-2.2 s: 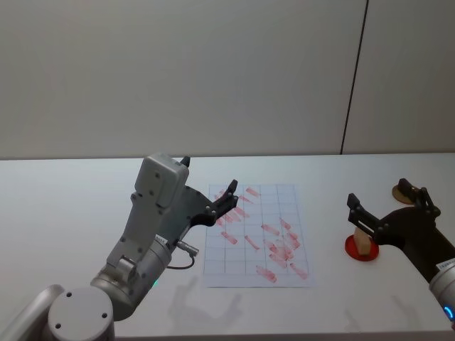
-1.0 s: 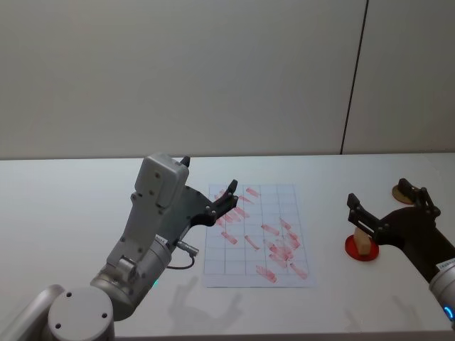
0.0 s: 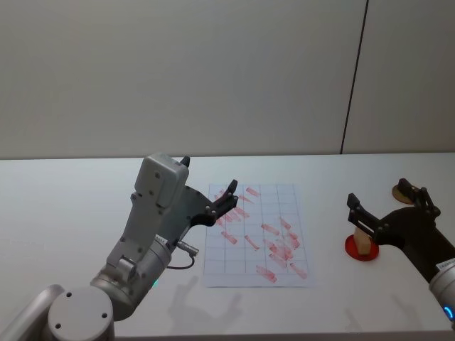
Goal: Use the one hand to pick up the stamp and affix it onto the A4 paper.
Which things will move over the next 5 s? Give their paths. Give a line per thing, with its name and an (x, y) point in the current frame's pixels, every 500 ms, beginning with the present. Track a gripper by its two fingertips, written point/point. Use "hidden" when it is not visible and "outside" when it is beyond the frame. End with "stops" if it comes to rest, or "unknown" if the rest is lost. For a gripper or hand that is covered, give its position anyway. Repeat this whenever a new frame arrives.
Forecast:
robot's right gripper: (349, 200)/(396, 185) (349, 200)/(396, 185) (353, 206)/(399, 193) (361, 210)/(406, 201) (362, 216)/(406, 210) (356, 225)/(398, 221) (351, 230)/(391, 227) (344, 235)/(383, 232) (342, 238)/(377, 235) (349, 239)/(367, 237) (357, 241)/(366, 241)

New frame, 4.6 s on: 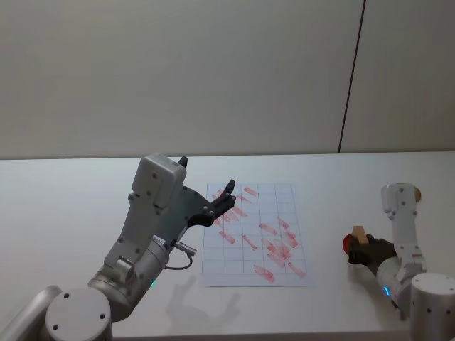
tan rectangular stamp: (360, 240) (362, 242) (360, 227) (357, 212) (345, 207) (318, 217) (302, 241) (292, 257) (285, 262) (283, 265) (283, 266)
robot's right gripper: (351, 240)/(366, 238) (357, 242)/(366, 241) (359, 242)/(368, 242) (356, 226)/(365, 226) (338, 193)/(347, 192) (309, 214)/(318, 212) (293, 244)/(302, 242) (283, 259)/(292, 256) (278, 265)/(286, 262) (276, 271)/(284, 269) (276, 276)/(285, 274)

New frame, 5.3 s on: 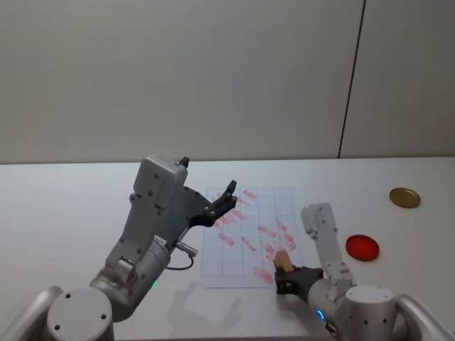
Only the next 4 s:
tan rectangular stamp: (285, 266) (290, 241) (305, 198) (345, 197) (368, 211) (371, 226) (368, 236) stops
robot's right gripper: (277, 276)/(286, 274) (281, 246)/(290, 244) (296, 202)/(305, 201) (336, 198)/(346, 198) (361, 215)/(370, 215) (363, 230)/(372, 230) (352, 235)/(371, 236) (341, 223)/(377, 224) (339, 197)/(381, 195)

